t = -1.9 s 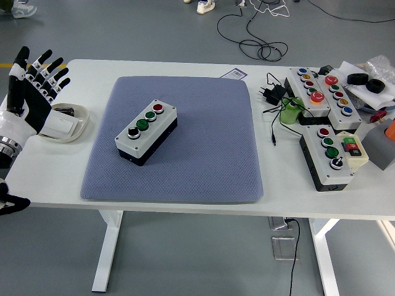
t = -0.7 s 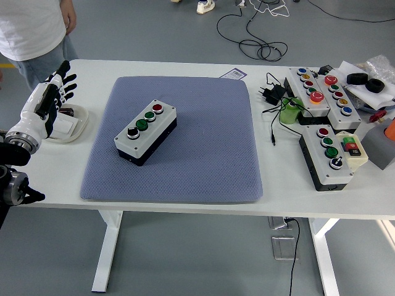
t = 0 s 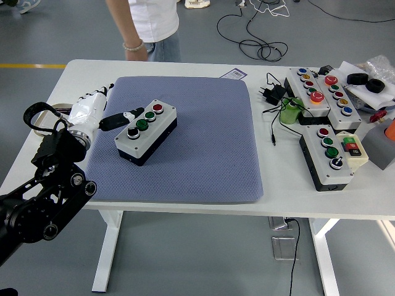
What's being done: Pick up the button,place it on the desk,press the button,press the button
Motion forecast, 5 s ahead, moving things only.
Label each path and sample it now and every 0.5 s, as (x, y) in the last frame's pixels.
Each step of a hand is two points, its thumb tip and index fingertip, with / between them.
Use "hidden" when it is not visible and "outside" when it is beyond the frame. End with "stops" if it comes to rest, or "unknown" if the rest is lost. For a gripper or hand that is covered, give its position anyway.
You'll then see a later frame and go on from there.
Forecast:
grey push-button box: (146, 132) (146, 132) (147, 132) (146, 131) (144, 130) (143, 129) (159, 124) (183, 131) (196, 145) (188, 148) (184, 150)
robot hand: (143, 110)/(113, 85) (153, 127)/(124, 105) (164, 135)/(135, 111) (166, 136)/(140, 109) (163, 137)/(140, 109) (159, 135)/(138, 108) (172, 129)/(154, 101) (192, 142)/(186, 109) (200, 161)/(208, 123) (193, 164)/(201, 128) (189, 165)/(196, 130)
human hand with bracelet on the left: (147, 60)/(143, 69) (236, 17)/(232, 23) (295, 5)/(292, 11) (333, 11)/(330, 19) (346, 10)/(343, 18) (340, 7)/(337, 16) (319, 6)/(318, 13) (300, 7)/(301, 13) (282, 8)/(281, 15) (280, 6)/(279, 13) (267, 4)/(265, 13)
human hand with watch on the right: outside outside outside (340, 6)/(341, 11) (354, 8)/(352, 15) (349, 9)/(349, 17) (334, 8)/(334, 15) (315, 8)/(314, 13) (293, 8)/(293, 13) (288, 4)/(288, 12) (275, 7)/(273, 19)

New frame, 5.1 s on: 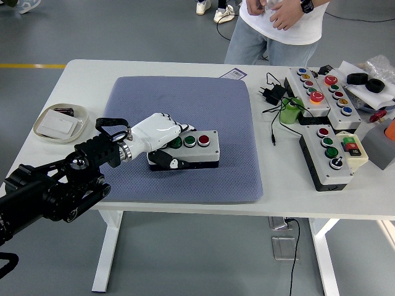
grey push-button box: (183, 150) (186, 145) (187, 141) stops
robot hand: (189, 165)/(196, 130) (186, 158)/(197, 120) (183, 144)/(200, 110) (176, 127)/(199, 95) (173, 117)/(190, 89) (175, 129)/(188, 111) (179, 142)/(192, 128) (180, 139)/(192, 127) (182, 145)/(194, 130) (181, 140)/(192, 127) (196, 137)/(209, 125)
human hand with bracelet on the left: (265, 4)/(263, 13) (225, 20)/(221, 27) (213, 33)/(208, 40) (216, 43)/(210, 50) (225, 46)/(219, 52) (226, 46)/(220, 52) (226, 47)/(221, 54) (225, 48)/(220, 54) (223, 49)/(218, 55) (227, 47)/(222, 54) (209, 45)/(203, 50)
human hand with watch on the right: (273, 7)/(270, 20) (260, 23)/(262, 34) (268, 34)/(272, 41) (282, 40)/(286, 45) (286, 42)/(289, 47) (285, 44)/(288, 49) (286, 46)/(289, 51) (286, 44)/(289, 49) (283, 43)/(286, 49) outside (280, 50)/(283, 57)

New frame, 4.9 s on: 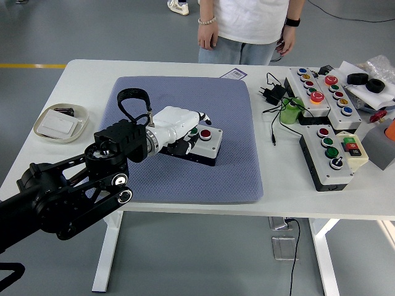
robot hand: (197, 136)/(210, 123) (193, 143)/(206, 132) (193, 150)/(206, 136) (189, 123)/(200, 103) (158, 71)/(158, 50) (79, 19)/(79, 12) (26, 36)/(52, 42) (43, 55)/(67, 61) (46, 59)/(66, 64) (50, 59)/(70, 64) (49, 60)/(69, 65)
human hand with bracelet on the left: (215, 45)/(209, 50) (183, 44)/(177, 49) (90, 23)/(86, 28) outside outside outside outside outside outside outside outside
human hand with watch on the right: (278, 49)/(281, 55) (290, 54)/(291, 62) (147, 47)/(152, 54) outside outside outside outside outside outside outside outside

